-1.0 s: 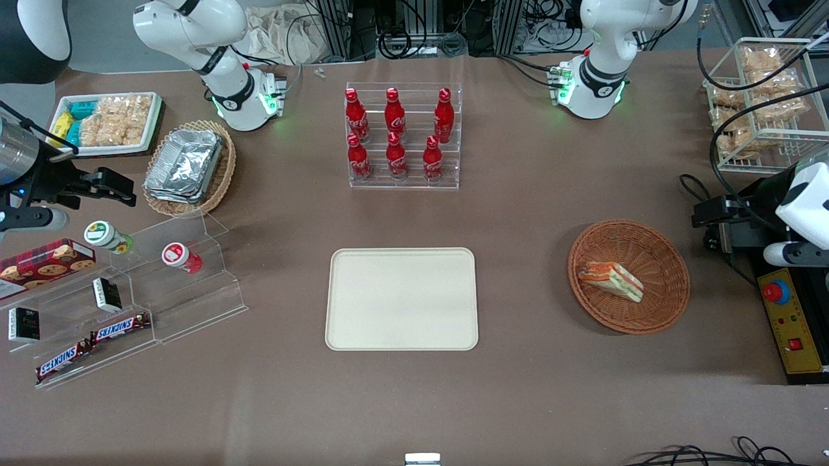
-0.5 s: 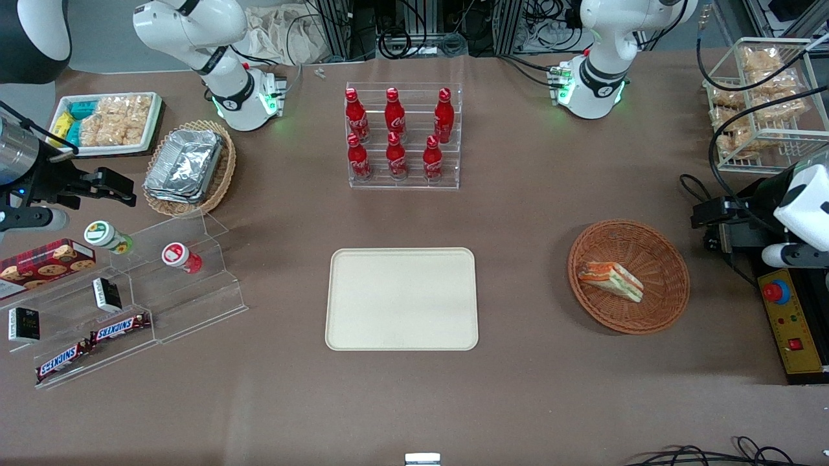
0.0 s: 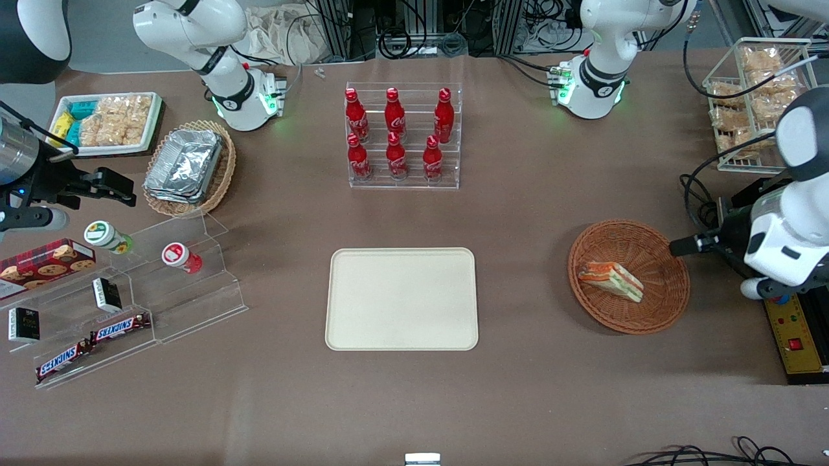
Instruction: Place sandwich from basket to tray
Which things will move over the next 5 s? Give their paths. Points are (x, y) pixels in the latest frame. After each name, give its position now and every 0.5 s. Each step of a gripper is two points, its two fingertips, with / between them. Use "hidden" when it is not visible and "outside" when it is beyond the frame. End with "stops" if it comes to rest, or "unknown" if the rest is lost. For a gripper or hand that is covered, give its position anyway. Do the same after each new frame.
wrapped triangular sandwich: (613, 280) (613, 280) (613, 280) (613, 280) (613, 280) (613, 279) (621, 263) (648, 242) (611, 242) (522, 260) (481, 280)
gripper: (674, 259)/(716, 247) (647, 288)/(669, 260) (632, 291)/(646, 261) (624, 299)/(635, 268) (619, 296)/(630, 267) (620, 292)/(626, 273) (635, 273)/(637, 266) (668, 248)/(672, 240) (612, 237)/(617, 234) (510, 254)/(515, 254) (465, 274)/(470, 274)

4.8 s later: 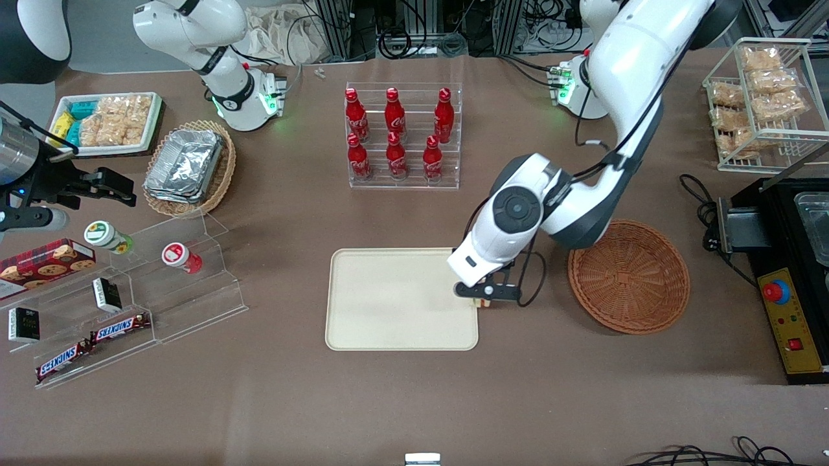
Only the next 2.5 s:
wrapped triangular sandwich: (481, 280) hidden hidden (461, 281) stops
gripper: (472, 271)/(477, 272) (456, 279)/(462, 280) (450, 276)/(481, 278) (524, 253)/(569, 250) (654, 227)/(708, 228) (693, 209)/(749, 207)

